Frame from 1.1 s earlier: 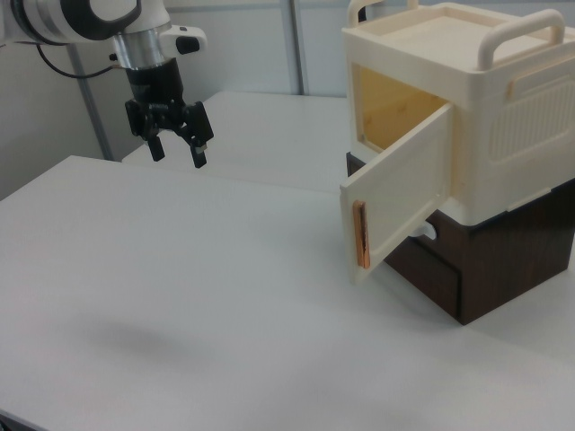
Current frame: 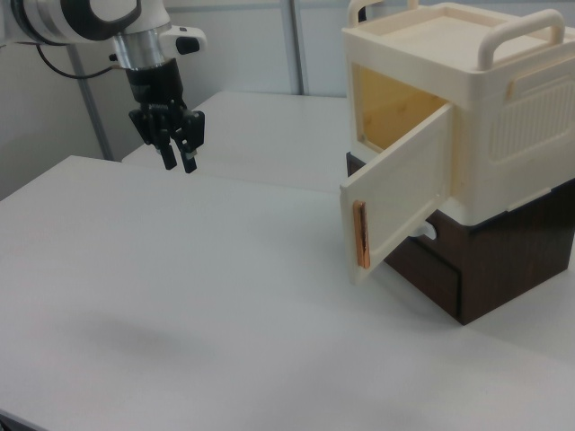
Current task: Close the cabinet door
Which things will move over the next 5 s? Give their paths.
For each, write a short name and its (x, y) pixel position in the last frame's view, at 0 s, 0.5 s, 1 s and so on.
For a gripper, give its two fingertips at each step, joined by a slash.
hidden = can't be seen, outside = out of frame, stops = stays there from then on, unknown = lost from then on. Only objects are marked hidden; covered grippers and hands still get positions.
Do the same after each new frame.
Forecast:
cream cabinet door with orange handle: (399, 191) (399, 191) (399, 191) (399, 191) (388, 180) (376, 168) (368, 155) (392, 138) (401, 131) stops
gripper: (193, 171)/(173, 168) (198, 154)/(198, 154) (279, 104)/(278, 104) (362, 103)/(362, 103) (424, 150)/(423, 149) (413, 174)/(412, 174) (361, 143)/(360, 143) (376, 120)/(376, 120) (382, 108)/(381, 108) (389, 96)/(388, 96) (386, 103)/(386, 103)

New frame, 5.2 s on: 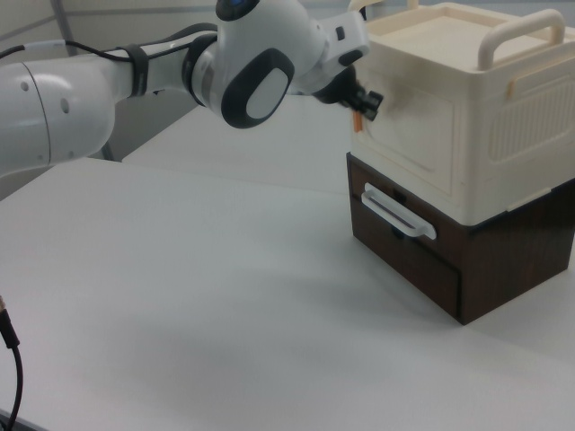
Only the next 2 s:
gripper: (374, 115)/(373, 115) (286, 144)/(286, 144) (192, 152)/(191, 152) (190, 160)/(176, 161) (210, 154)/(167, 153)

